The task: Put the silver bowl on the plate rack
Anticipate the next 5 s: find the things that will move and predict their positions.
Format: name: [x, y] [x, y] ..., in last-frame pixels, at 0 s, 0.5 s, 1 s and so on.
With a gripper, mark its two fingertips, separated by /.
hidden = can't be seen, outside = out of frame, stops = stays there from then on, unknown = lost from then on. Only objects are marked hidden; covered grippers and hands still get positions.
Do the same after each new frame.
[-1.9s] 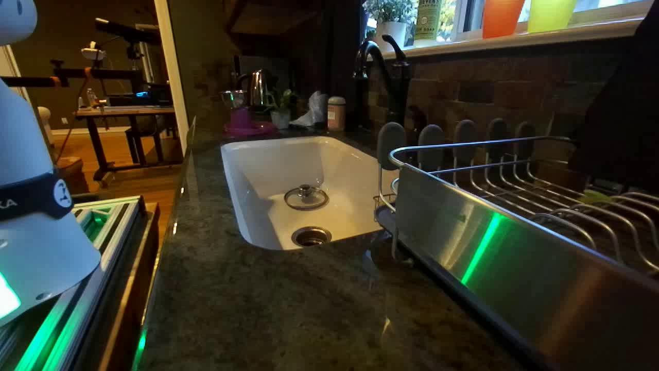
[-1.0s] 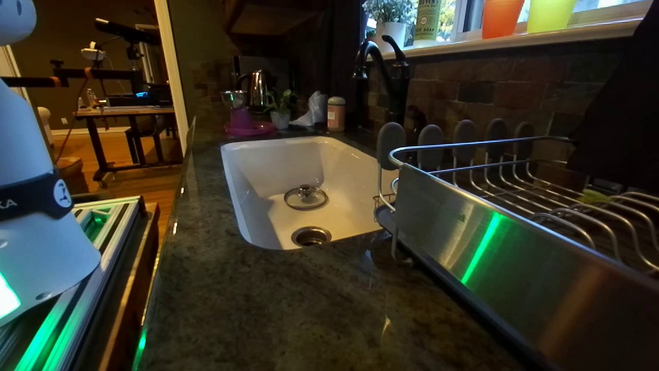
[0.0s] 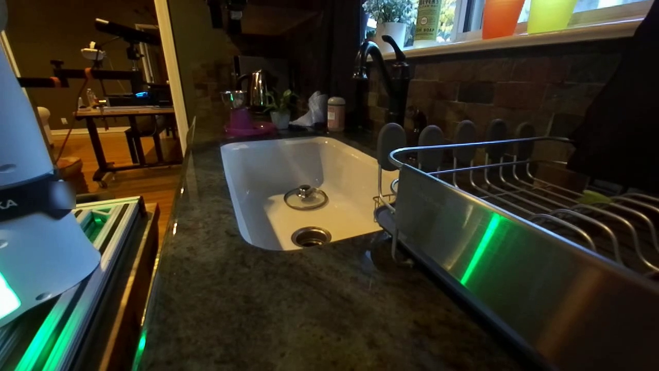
silver bowl: [234, 99] [234, 99] [234, 99] [234, 99] [234, 99] [234, 99] [234, 99] [234, 99] [232, 97] [251, 76] hidden
black robot gripper: [216, 28]/[236, 33] [224, 39]/[244, 42] [227, 52]/[248, 53] [229, 64]/[250, 65] [231, 75]/[252, 75] [233, 83]/[253, 82] [236, 95]/[255, 94] [241, 96]/[250, 96] [241, 93]/[246, 94] [259, 73]/[263, 74] outside

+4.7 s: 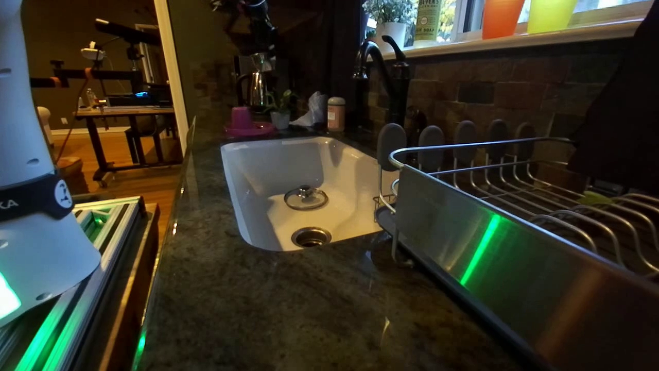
silver bowl: [263, 63] hidden hidden hidden hidden hidden hidden hidden hidden [556, 48] [570, 119]
black robot gripper: [270, 60]/[274, 61] outside outside outside outside outside outside outside outside [575, 14]/[579, 19] [561, 101]/[559, 105]

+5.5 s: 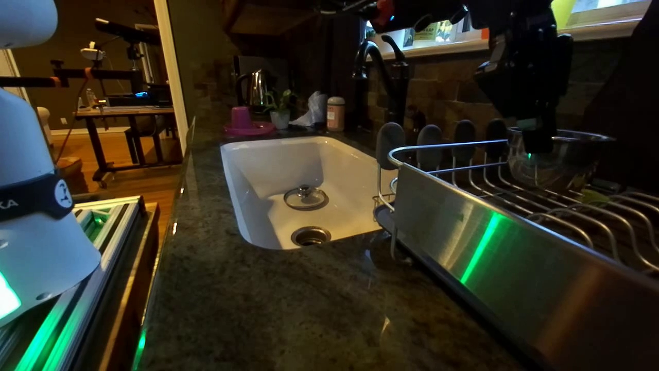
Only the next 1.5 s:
silver bowl: [557, 159] [561, 166] [551, 176] [551, 174]
black robot gripper: [542, 151]/[539, 156] [546, 158]/[544, 162] [533, 141]/[549, 149] [523, 10]/[538, 19]

